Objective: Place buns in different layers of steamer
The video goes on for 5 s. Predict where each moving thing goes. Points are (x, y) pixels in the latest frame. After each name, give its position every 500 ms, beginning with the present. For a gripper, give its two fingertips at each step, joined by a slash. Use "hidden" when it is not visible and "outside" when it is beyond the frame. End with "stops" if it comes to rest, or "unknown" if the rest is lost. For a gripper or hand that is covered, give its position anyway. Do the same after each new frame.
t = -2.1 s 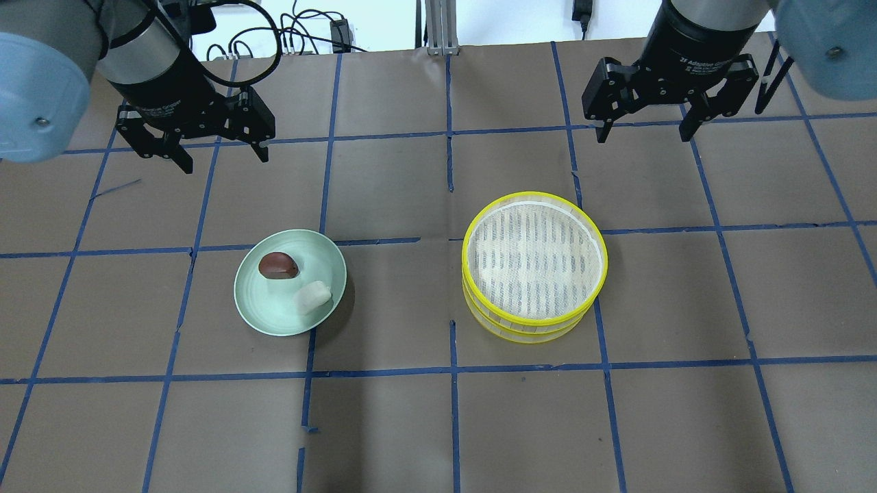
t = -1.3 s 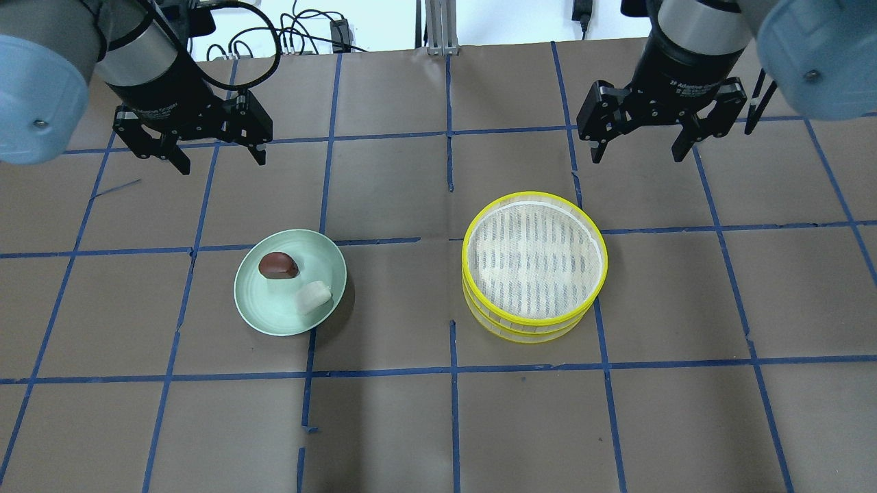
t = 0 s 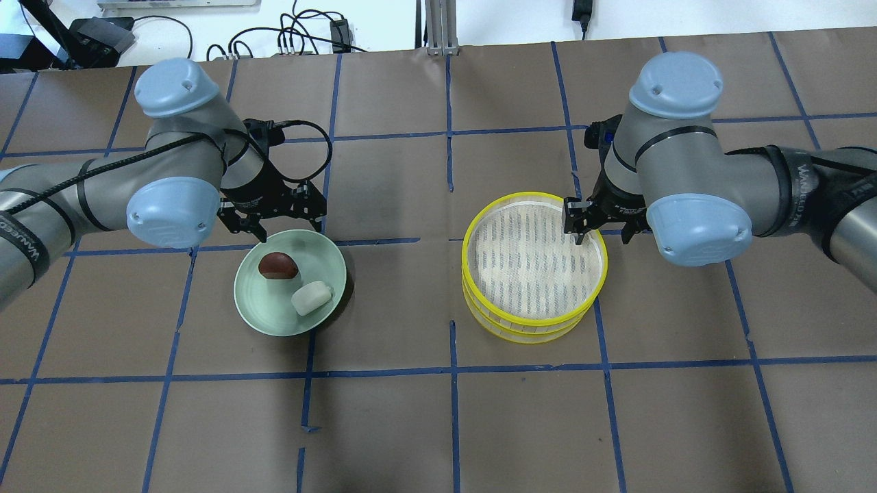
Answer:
white bun: (312, 296) (312, 296) (312, 296) (312, 296) (312, 296) (313, 295) (309, 277) (331, 251) (416, 248) (472, 250) (514, 256)
yellow-rimmed steamer layer: (533, 263) (533, 261) (532, 256) (538, 251) (621, 226) (689, 222) (702, 225) stops
robot's left gripper: (267, 237)/(317, 227) (281, 259)/(329, 249) (286, 271)/(334, 261) (287, 274)/(335, 262) (289, 285)/(335, 273) (294, 289)/(332, 280) (310, 277)/(313, 276) (311, 228)/(313, 228) (401, 228)/(402, 227) (485, 241)/(486, 240) (487, 261)/(508, 247)
robot's right gripper: (579, 238)/(623, 238) (582, 249)/(616, 249) (596, 251)/(605, 251) (607, 247)/(612, 247) (689, 222)/(695, 222) (767, 223)/(772, 224) (777, 227)/(782, 227) stops

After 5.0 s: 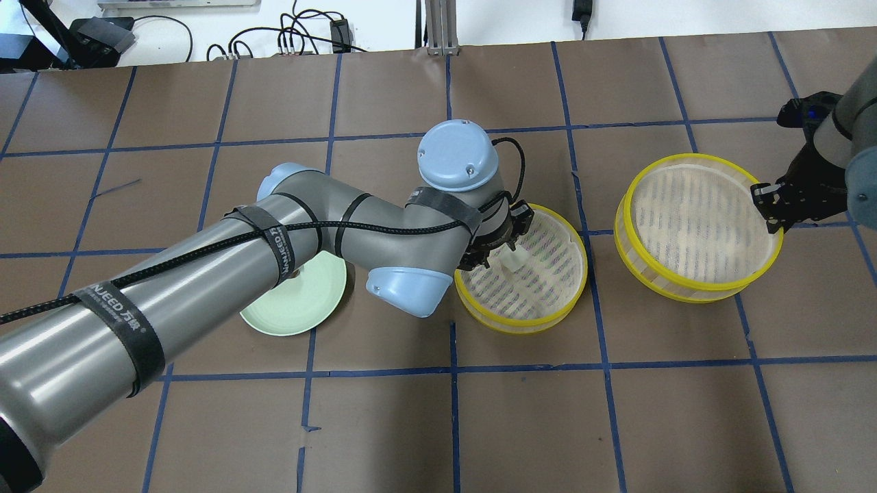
white bun: (514, 256) (520, 262) (526, 268) (529, 270) (529, 270) (529, 270) (529, 270) hidden hidden hidden hidden
brown bun: hidden hidden (278, 266) (278, 266) (278, 266) (278, 266) (279, 266) (279, 261) (269, 238) (274, 210) (260, 179)
yellow-rimmed steamer layer: (699, 227) (696, 227) (693, 226) (693, 226) (693, 226) (682, 225) (642, 221) (555, 231) (531, 242) stops
robot's left gripper: (487, 261)/(508, 247) (422, 234)/(472, 215) (316, 219)/(367, 208) (264, 260)/(312, 251) (253, 267)/(300, 259) (254, 265)/(300, 256) (259, 268)/(299, 261) (275, 266)/(285, 264) (265, 241)/(269, 240) (270, 211)/(274, 210) (255, 182)/(260, 181)
robot's right gripper: (773, 229)/(778, 229) (769, 228)/(775, 228) (766, 227)/(771, 227) (765, 228)/(771, 228) (765, 228)/(770, 228) (765, 228)/(770, 228) (719, 219)/(724, 219) (613, 227)/(618, 227) (601, 238)/(605, 237) (598, 242)/(603, 242) (597, 243)/(601, 243)

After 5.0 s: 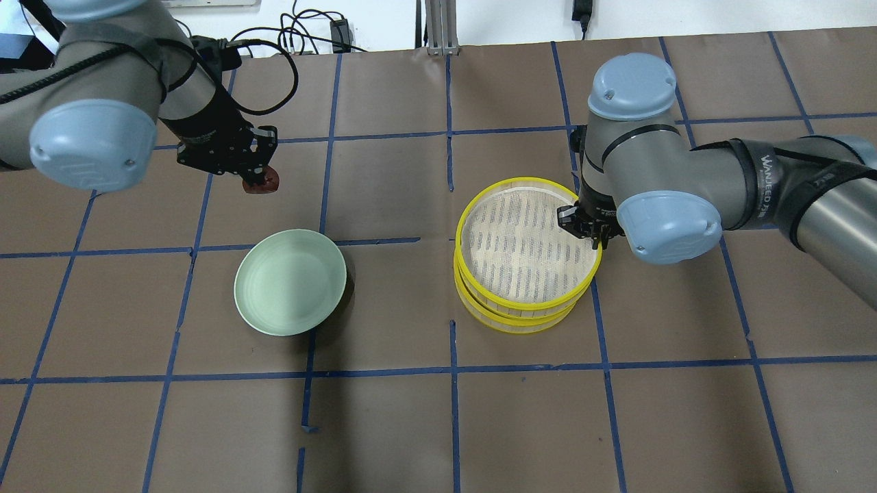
brown bun: (260, 179) (240, 175) (236, 181) (235, 185) (234, 185) (233, 185) (233, 183) (233, 183) (252, 179) (330, 185) (458, 207)
robot's left gripper: (255, 182)/(260, 181) (234, 177)/(239, 176) (229, 183)/(234, 182) (229, 187)/(234, 186) (228, 187)/(233, 186) (226, 186)/(231, 186) (227, 186)/(232, 185) (227, 185)/(233, 185) (236, 179)/(241, 178) (327, 185)/(332, 184) (454, 207)/(458, 206)
robot's right gripper: (597, 243)/(601, 243) (596, 243)/(601, 243) (595, 242)/(600, 242) (593, 240)/(598, 240) (593, 248)/(598, 248) (592, 250)/(597, 250) (591, 249)/(596, 249) (590, 242)/(608, 241) (595, 185)/(659, 183) (604, 149)/(683, 148) (606, 136)/(684, 137)

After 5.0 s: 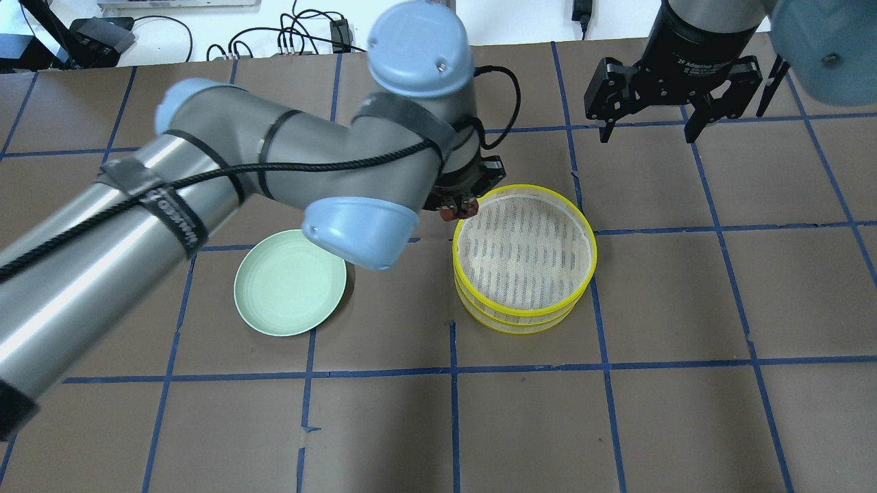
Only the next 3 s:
brown bun: (458, 207) (498, 228) (509, 239) stops
robot's left gripper: (454, 207)/(458, 206) (494, 229)/(501, 226) (475, 233)/(521, 214) (389, 175)/(449, 161) (225, 158)/(291, 151) (178, 188)/(248, 180) (180, 191)/(249, 183)

